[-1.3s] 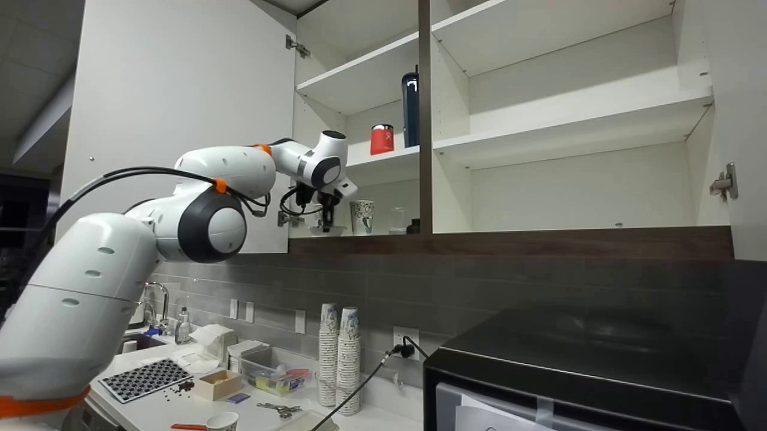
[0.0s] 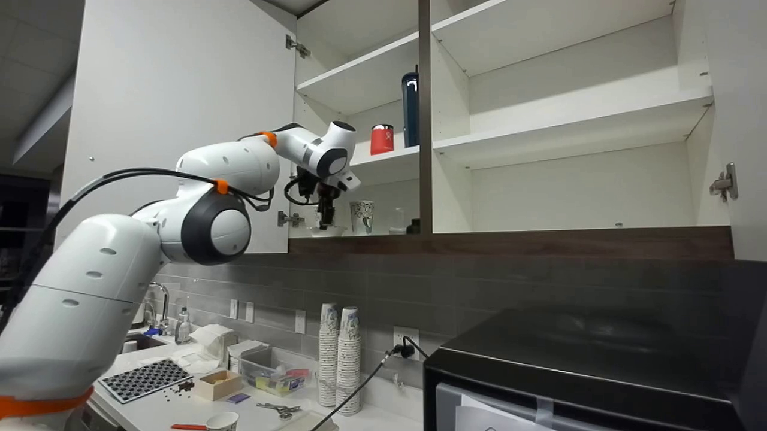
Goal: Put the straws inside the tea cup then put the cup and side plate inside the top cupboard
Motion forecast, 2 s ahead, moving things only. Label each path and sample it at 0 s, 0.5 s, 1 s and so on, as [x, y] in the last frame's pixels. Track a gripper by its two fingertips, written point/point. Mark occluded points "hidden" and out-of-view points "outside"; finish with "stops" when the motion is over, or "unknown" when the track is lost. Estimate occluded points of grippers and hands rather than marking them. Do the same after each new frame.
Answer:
gripper: [324, 230]/[321, 214] [326, 218]/[312, 202] [324, 202]/[302, 187] [321, 196]/[295, 181] [310, 212]/[281, 195]

